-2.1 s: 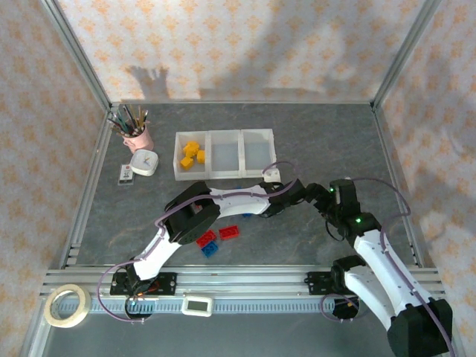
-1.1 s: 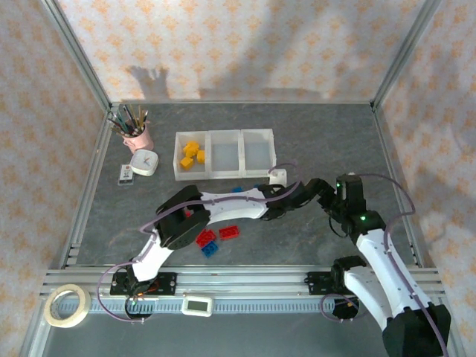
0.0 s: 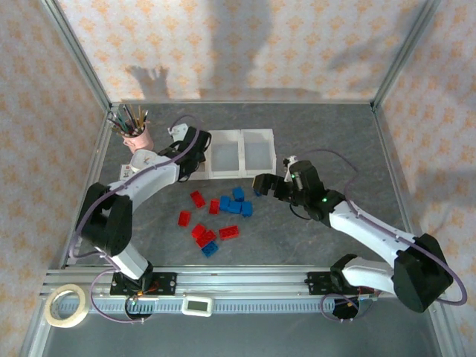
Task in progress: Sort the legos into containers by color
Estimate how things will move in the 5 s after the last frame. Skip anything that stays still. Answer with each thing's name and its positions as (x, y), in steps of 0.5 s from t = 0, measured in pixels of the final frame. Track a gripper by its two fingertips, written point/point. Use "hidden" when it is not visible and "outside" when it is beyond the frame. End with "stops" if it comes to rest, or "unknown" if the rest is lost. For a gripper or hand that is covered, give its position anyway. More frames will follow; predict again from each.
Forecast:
robot's left gripper: (185, 152)/(192, 150) (186, 144)/(199, 141) (187, 143)/(202, 140) (210, 172)/(225, 170) (239, 195)/(254, 195) (254, 188)/(271, 189) (254, 190)/(268, 191) (258, 188)/(265, 188) (260, 189)/(265, 189) (249, 168)/(255, 168) (217, 143)/(223, 142)
robot's right gripper: (258, 180)/(279, 185) (260, 177)/(281, 183) (262, 176)/(283, 182) (269, 192)/(291, 198) (276, 198)/(298, 205) (285, 195)/(305, 205) (286, 196)/(307, 206) (286, 196)/(307, 206) (286, 196)/(306, 205) (276, 186)/(297, 194) (264, 183)/(285, 189)

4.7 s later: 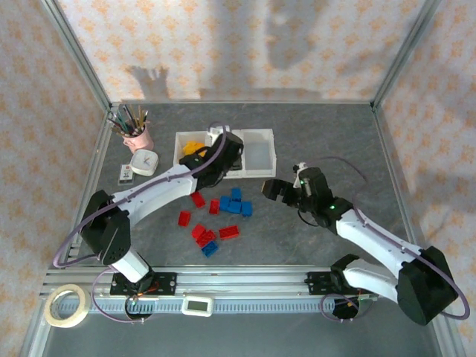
robot's left gripper: (230, 154)/(236, 154) (217, 141)/(223, 140) (218, 146)/(229, 145) (221, 157)/(235, 156) (237, 205)/(252, 204) (239, 214)/(255, 212) (245, 210)/(261, 208) (248, 208)/(256, 207) (255, 205)/(263, 205) (234, 166)/(242, 165) (222, 145)/(229, 144)
robot's right gripper: (268, 185)/(288, 191) (264, 183)/(285, 189) (265, 179)/(286, 185) (270, 184)/(292, 190) (276, 198)/(298, 206) (281, 199)/(302, 207) (282, 198)/(303, 207) (282, 199)/(304, 208) (281, 194)/(303, 203) (273, 182)/(294, 189) (262, 181)/(283, 186)

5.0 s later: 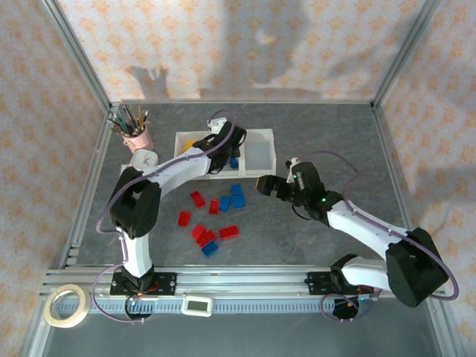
robot's left gripper: (222, 145)/(229, 144) (219, 143)/(231, 141) (224, 168)/(240, 168) (233, 195)/(249, 195) (234, 201)/(250, 200) (240, 196)/(254, 196) (237, 198)/(252, 197) (239, 197)/(251, 196) (238, 193)/(249, 192) (223, 154)/(234, 152) (217, 146)/(231, 144)
robot's right gripper: (262, 181)/(283, 186) (262, 178)/(283, 183) (268, 186)/(289, 190) (271, 199)/(293, 204) (272, 199)/(294, 204) (275, 199)/(297, 205) (277, 198)/(299, 204) (277, 197)/(299, 204) (276, 193)/(298, 200) (270, 179)/(291, 186) (266, 173)/(287, 180)

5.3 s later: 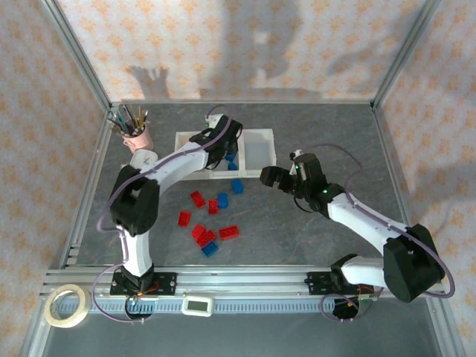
robot's left gripper: (214, 144)/(231, 141) (218, 171)/(236, 169) (224, 193)/(244, 190) (230, 187)/(249, 184) (232, 180)/(249, 178) (224, 190)/(244, 187) (215, 187)/(234, 184) (219, 191)/(232, 190) (221, 181)/(232, 180) (213, 156)/(224, 154) (217, 146)/(232, 143)
robot's right gripper: (266, 172)/(287, 179) (270, 185)/(291, 191) (275, 196)/(296, 202) (276, 195)/(297, 201) (276, 195)/(298, 201) (276, 196)/(297, 202) (276, 195)/(297, 201) (276, 195)/(297, 201) (276, 191)/(297, 197) (271, 183)/(292, 189) (268, 177)/(289, 183)

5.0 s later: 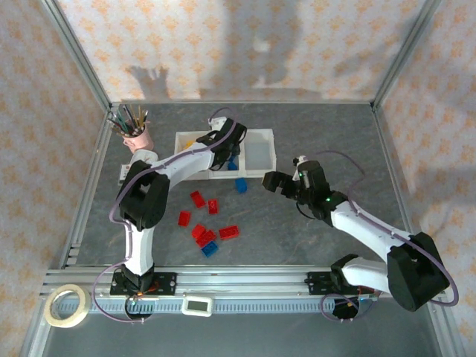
blue lego brick: (241, 185) (241, 185) hidden hidden hidden hidden hidden (216, 144) stops
robot's left gripper: (217, 146)/(232, 143) (219, 158)/(239, 155) (229, 185)/(248, 181) (236, 185)/(245, 183) (232, 174)/(239, 173) (215, 151)/(227, 148) (210, 155)/(228, 152) (201, 209)/(221, 207) (194, 248)/(217, 242) (201, 253)/(224, 245) (203, 250)/(219, 245)
robot's right gripper: (268, 177)/(289, 184) (271, 181)/(292, 188) (275, 186)/(297, 193) (275, 186)/(297, 193) (274, 186)/(296, 192) (273, 182)/(294, 188) (270, 184)/(291, 189) (255, 204)/(276, 204) (255, 217)/(276, 216) stops

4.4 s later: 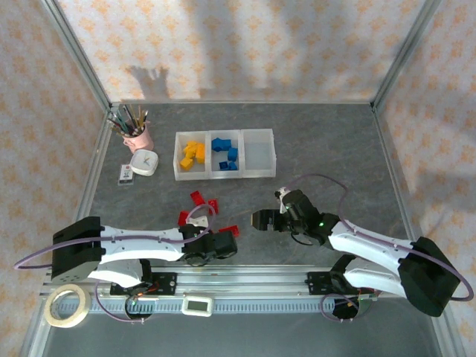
robot's left gripper: (200, 253)/(224, 246) (203, 251)/(220, 245) (210, 240)/(223, 237) (205, 176)/(217, 171) (217, 142)/(232, 140) (209, 140)/(231, 136) (184, 174)/(211, 168) (175, 188)/(200, 179) (171, 192)/(196, 181) stops
robot's right gripper: (256, 216)/(277, 216) (256, 216)/(277, 216) (257, 214)/(279, 213) (258, 192)/(281, 193) (259, 183)/(283, 184) (249, 193)/(274, 189) (241, 226)/(265, 214) (237, 240)/(258, 224) (231, 225)/(247, 213) (224, 217)/(237, 206) (228, 211)/(233, 208)

